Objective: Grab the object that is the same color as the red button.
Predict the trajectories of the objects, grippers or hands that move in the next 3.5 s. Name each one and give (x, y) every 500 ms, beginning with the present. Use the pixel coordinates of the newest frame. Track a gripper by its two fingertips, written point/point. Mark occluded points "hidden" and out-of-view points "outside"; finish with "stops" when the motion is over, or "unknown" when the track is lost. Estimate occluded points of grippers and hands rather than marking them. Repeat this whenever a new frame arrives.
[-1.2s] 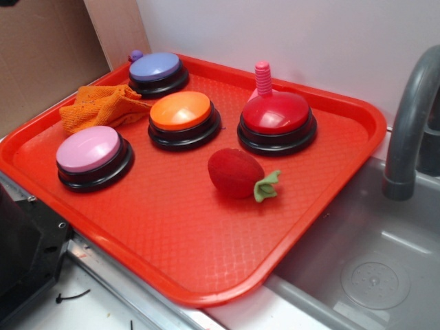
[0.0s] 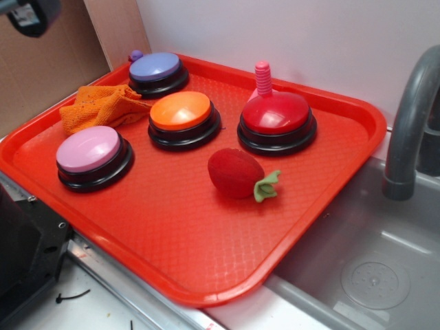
red plush strawberry: (241, 175) (241, 175) (241, 175) (242, 175) (243, 174) (244, 173) (215, 122) (135, 38)
robot's right gripper: outside/(59, 19) (173, 17)/(121, 59) (227, 81)/(170, 118) (258, 138)/(202, 168) (275, 169)/(226, 194) (272, 174)/(236, 192) (237, 126)/(210, 147) (144, 32)/(131, 49)

